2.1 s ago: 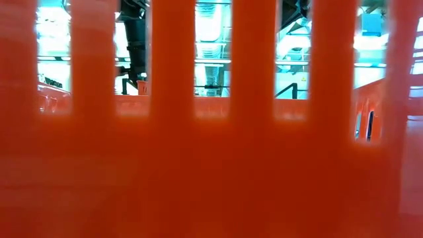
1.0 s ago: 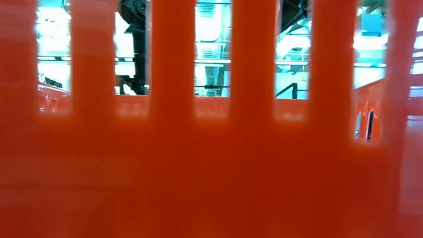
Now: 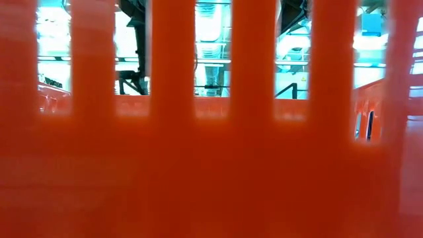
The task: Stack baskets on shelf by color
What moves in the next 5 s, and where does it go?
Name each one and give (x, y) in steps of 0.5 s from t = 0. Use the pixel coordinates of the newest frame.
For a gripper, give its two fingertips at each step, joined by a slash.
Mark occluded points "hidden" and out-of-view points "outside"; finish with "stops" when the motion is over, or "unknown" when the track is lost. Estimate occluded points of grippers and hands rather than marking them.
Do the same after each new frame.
left gripper: (146, 104)/(160, 103) (151, 58)/(165, 56) (128, 71)/(141, 70) (104, 83)/(117, 84) (81, 96)/(93, 98) (97, 109)/(107, 111) (101, 97)/(111, 99) (95, 77)/(105, 78) (85, 68)/(96, 68) (75, 59)/(86, 58) (65, 75)/(78, 73)

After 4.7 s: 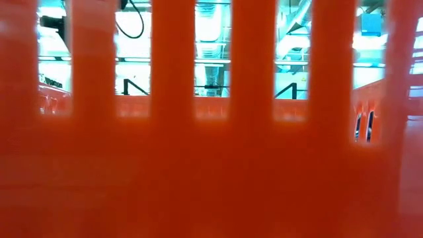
left gripper: (72, 56)/(83, 55) (60, 87)/(75, 85) (65, 120)/(79, 119) (69, 122)/(83, 121) (74, 124)/(86, 123) (78, 126)/(90, 124) (82, 127)/(94, 125) (75, 124)/(87, 123) (56, 87)/(65, 83) (63, 29)/(74, 24) (66, 27)/(76, 21)

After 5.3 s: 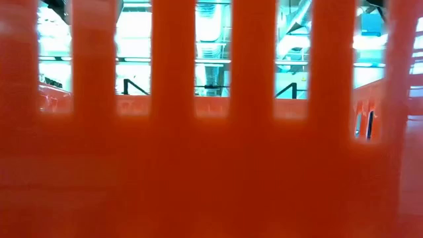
left gripper: (70, 26)/(80, 19) (79, 23)/(90, 15) (93, 25)/(104, 17) (106, 26)/(118, 19) (109, 23)/(122, 16) (109, 20)/(123, 11) (110, 16)/(124, 7) (110, 15)/(128, 6) (111, 15)/(131, 6) (111, 15)/(133, 6) (106, 14)/(122, 4)

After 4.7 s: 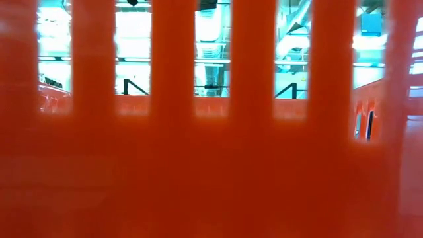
left gripper: (111, 15)/(133, 6) (102, 13)/(114, 3) (99, 15)/(111, 4) (102, 17)/(112, 6) (109, 20)/(118, 8) (120, 22)/(128, 9) (129, 23)/(135, 11) (129, 23)/(135, 11) (129, 23)/(135, 11) (129, 23)/(135, 11) (125, 25)/(131, 12)
right gripper: outside outside (248, 43)/(259, 38) (260, 63)/(270, 57) (262, 70)/(273, 65) (258, 69)/(270, 66) (254, 70)/(266, 69) (251, 83)/(264, 81) (249, 85)/(262, 83) (244, 80)/(257, 78) (235, 68)/(250, 66)

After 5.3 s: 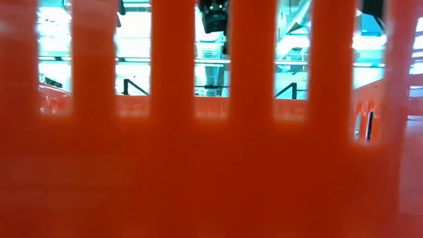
red slotted plastic basket: (211, 126) (211, 126) (211, 126) (211, 126) (211, 126) (211, 126) (211, 126) (211, 126) (206, 131) (205, 127) (201, 119)
right gripper: (231, 66)/(247, 63) (231, 69)/(248, 66) (230, 73)/(248, 69) (250, 61)/(255, 55) (270, 48)/(262, 41) (277, 45)/(272, 37) (276, 48)/(284, 38) (278, 58)/(283, 48) (276, 111)/(299, 103) (280, 114)/(295, 105) (268, 101)/(281, 96)

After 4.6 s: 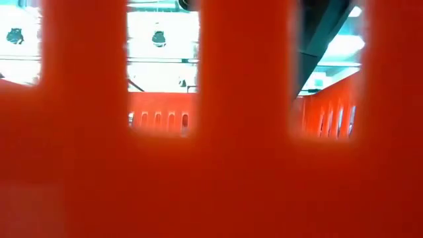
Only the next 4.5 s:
red slotted plastic basket: (205, 126) (199, 117) (162, 69) (206, 0) (215, 0) (214, 31) (195, 33) (185, 27) (182, 21) (180, 15)
left gripper: (116, 24)/(121, 13) (116, 27)/(121, 17) (116, 27)/(122, 17) (116, 27)/(122, 17) (116, 27)/(122, 17) (116, 28)/(123, 18) (131, 24)/(137, 16) (142, 21)/(148, 14) (150, 19)/(155, 12) (157, 17)/(163, 11)
right gripper: (281, 112)/(293, 102) (265, 99)/(278, 94) (244, 45)/(255, 42) outside (237, 0)/(243, 0) (233, 22)/(238, 23) (216, 22)/(220, 23) (207, 15)/(212, 17) (207, 9)/(213, 10) (206, 3)/(213, 3)

